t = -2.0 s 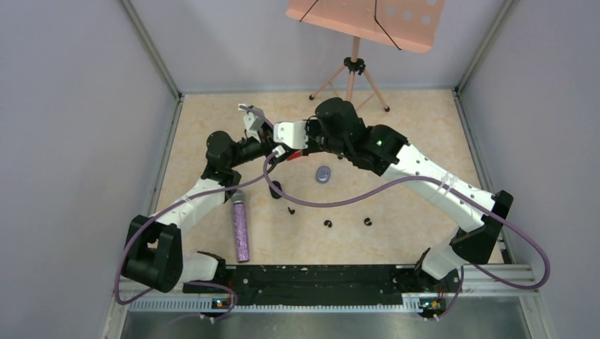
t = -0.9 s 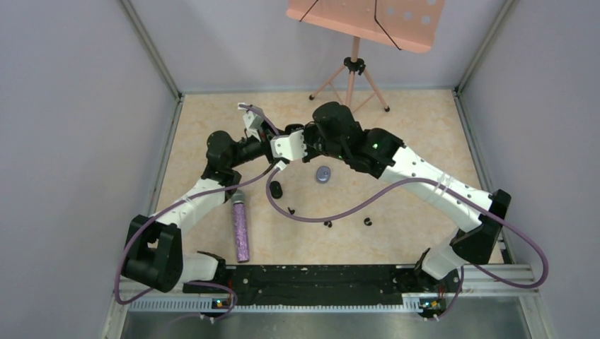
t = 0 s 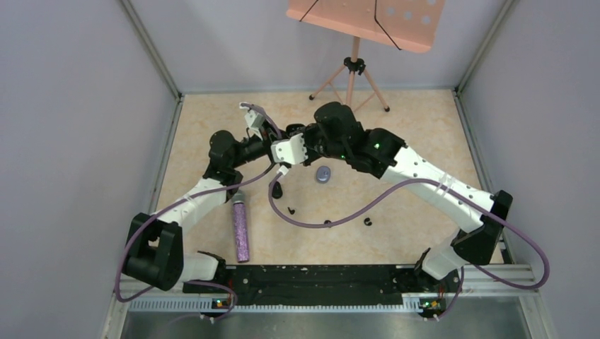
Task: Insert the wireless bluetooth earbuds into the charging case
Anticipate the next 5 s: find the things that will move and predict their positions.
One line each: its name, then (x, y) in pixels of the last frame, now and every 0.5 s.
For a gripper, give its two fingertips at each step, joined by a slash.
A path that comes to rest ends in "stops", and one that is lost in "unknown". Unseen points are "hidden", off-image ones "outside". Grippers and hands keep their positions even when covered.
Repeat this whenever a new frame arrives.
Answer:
black squarish charging case: (295, 129) (294, 137) (298, 140) (300, 141) (299, 141) (298, 141) (292, 135) (276, 126) (256, 118) (248, 115) (246, 115)
robot's left gripper: (301, 137)/(304, 142) (300, 135)/(304, 140) (304, 143)/(306, 150) (305, 146)/(306, 153) (304, 146)/(306, 153) (304, 146)/(306, 153) (303, 143)/(305, 149) (275, 128)/(279, 132) (260, 124)/(265, 126) (254, 121)/(259, 122) (253, 120)/(258, 122)
robot's right gripper: (304, 136)/(302, 128) (303, 134)/(302, 121) (312, 139)/(312, 131) (313, 144)/(312, 137) (309, 146)/(309, 142) (309, 148)/(309, 145) (313, 149)/(313, 145) (320, 185)/(321, 178) (306, 210)/(302, 201) (294, 213)/(289, 206) (294, 215)/(290, 209)

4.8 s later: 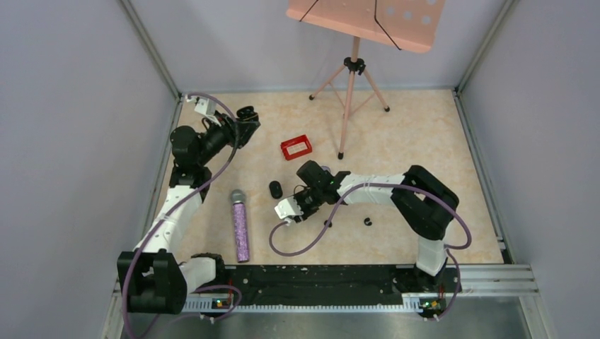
black squarish charging case: (247, 114) (246, 116) (248, 116) (261, 116) (277, 125) (283, 126) (283, 125) (282, 124) (282, 124) (283, 126) (284, 129)
black stemmed earbud: hidden hidden hidden (296, 125) (290, 118) (285, 118) (280, 120) hidden hidden hidden hidden
robot's left gripper: (253, 120)/(258, 122) (253, 121)/(258, 123) (254, 122)/(259, 124) (267, 122)/(271, 126) (286, 133)/(288, 139) (289, 132)/(290, 138) (290, 132)/(291, 138) (289, 130)/(291, 136) (288, 130)/(290, 135) (288, 128)/(289, 133) (290, 136)/(291, 142)
robot's right gripper: (295, 215)/(291, 208) (291, 214)/(289, 211) (289, 207)/(289, 206) (298, 130)/(298, 129) (292, 113)/(292, 113) (285, 116)/(285, 116) (278, 121)/(278, 121) (278, 119)/(278, 119) (280, 120)/(280, 119) (281, 117)/(282, 114) (292, 121)/(294, 108)

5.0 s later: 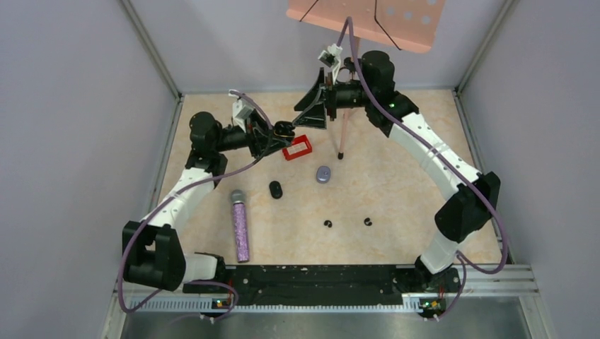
black squarish charging case: (284, 129) (289, 128) (292, 159) (306, 180) stops
black oval charging case: (276, 189) (276, 189) (276, 189) (276, 189) (276, 189) (276, 189) (276, 189) (270, 192) (264, 194) (264, 197) (283, 178)
robot's left gripper: (290, 136)/(291, 143) (294, 135)/(296, 141) (295, 165)/(298, 167) (307, 189)/(311, 189) (299, 190)/(306, 190) (257, 160)/(272, 159) (231, 168)/(244, 161) (223, 164)/(234, 156) (224, 163)/(234, 155) (225, 163)/(234, 155) (237, 150)/(245, 143)
robot's right gripper: (292, 122)/(294, 109) (286, 143)/(286, 130) (334, 140)/(347, 123) (350, 156)/(366, 143) (346, 157)/(360, 144) (317, 158)/(322, 143) (286, 184)/(281, 167) (277, 190)/(268, 173) (269, 201)/(259, 185) (270, 202)/(263, 192) (290, 184)/(288, 175)

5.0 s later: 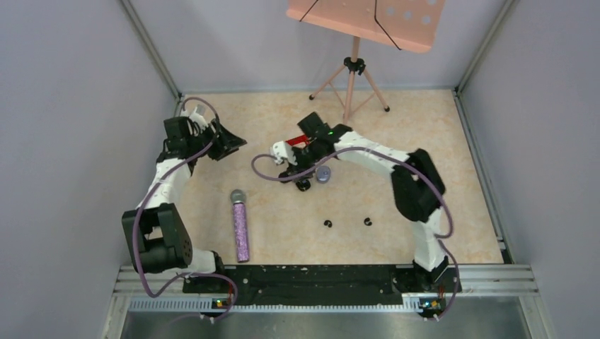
black oval charging case: (286, 175) (303, 129) (307, 119) (308, 120) (309, 120) (309, 120) (306, 132) stops
robot's left gripper: (239, 148)/(246, 141) (291, 118)/(293, 124) (309, 124)/(310, 128) (312, 123)/(312, 126) (312, 124)/(312, 128) (313, 123)/(312, 126) (312, 133)/(311, 138) (310, 135)/(309, 141) stops
robot's right gripper: (292, 180)/(290, 170) (312, 126)/(316, 114) (314, 126)/(317, 114) (312, 127)/(315, 116) (313, 126)/(316, 115) (313, 128)/(316, 113) (312, 137)/(315, 119) (312, 148)/(314, 133) (314, 143)/(315, 137) stops

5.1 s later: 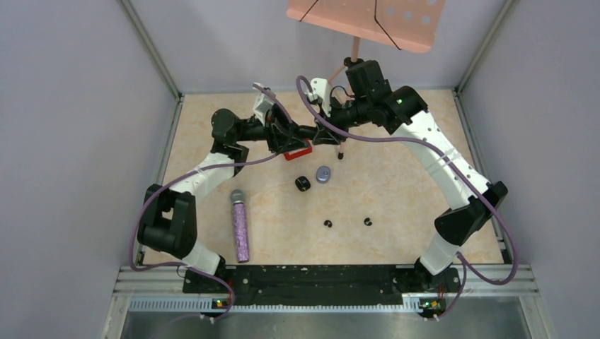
black oval charging case: (307, 133) (307, 133) (307, 133) (309, 132) (308, 130) (294, 124) (279, 118) (267, 115) (258, 114) (256, 116) (258, 120)
robot's left gripper: (311, 135)/(310, 144) (311, 136)/(310, 142) (311, 136)/(310, 143) (312, 137)/(311, 144) (311, 135)/(310, 141) (296, 132)/(298, 135) (281, 125)/(283, 127) (268, 121)/(271, 123) (261, 121)/(264, 122) (260, 124)/(263, 125) (259, 127)/(263, 128)
robot's right gripper: (313, 141)/(315, 134) (313, 141)/(314, 135) (309, 139)/(312, 125) (312, 127)/(316, 117) (319, 119)/(324, 108) (365, 187)/(366, 185) (349, 212)/(350, 209) (329, 214)/(332, 211) (326, 219)/(328, 216) (327, 223)/(330, 220) (328, 223)/(329, 223)

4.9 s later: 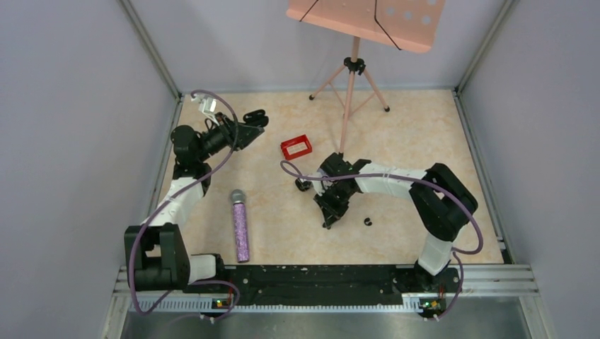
black oval charging case: (255, 119) (279, 127) (302, 139) (306, 143) (306, 143) (306, 142) (303, 140) (293, 132) (273, 122) (270, 124) (268, 125)
robot's left gripper: (259, 127)/(262, 128) (284, 135)/(286, 139) (307, 145)/(306, 151) (308, 149)/(308, 155) (308, 149)/(308, 155) (308, 148)/(308, 154) (307, 148)/(308, 154) (290, 136)/(292, 141) (274, 128)/(277, 132) (272, 131)/(275, 135) (270, 131)/(273, 135)
robot's right gripper: (328, 224)/(328, 224) (327, 166)/(327, 165) (316, 144)/(316, 143) (317, 144)/(317, 144) (315, 146)/(315, 145) (315, 149)/(315, 142) (329, 156)/(330, 147) (362, 208)/(361, 204) (360, 219)/(355, 217) (363, 222)/(358, 221) (366, 222)/(361, 221)

